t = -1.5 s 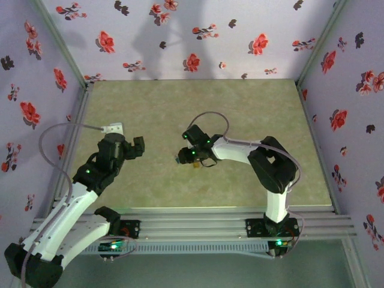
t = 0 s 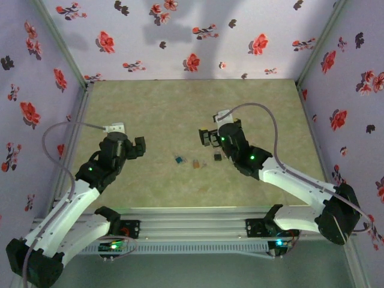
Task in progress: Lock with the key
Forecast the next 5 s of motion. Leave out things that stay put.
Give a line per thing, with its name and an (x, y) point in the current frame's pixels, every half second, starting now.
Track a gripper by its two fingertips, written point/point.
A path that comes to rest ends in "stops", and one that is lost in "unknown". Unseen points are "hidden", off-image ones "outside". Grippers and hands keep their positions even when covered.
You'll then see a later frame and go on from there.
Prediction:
robot's left gripper: (115, 141)/(138, 138) (115, 143)/(139, 140) (116, 145)/(140, 142) (117, 146)/(141, 143) (118, 147)/(141, 146) (113, 145)/(137, 145) (112, 138)/(135, 139) (112, 137)/(134, 137) (105, 133)/(126, 131) stops
robot's right gripper: (205, 127)/(228, 121) (242, 121)/(267, 122) (266, 128)/(289, 134) (262, 134)/(283, 139) (262, 130)/(283, 134) stops

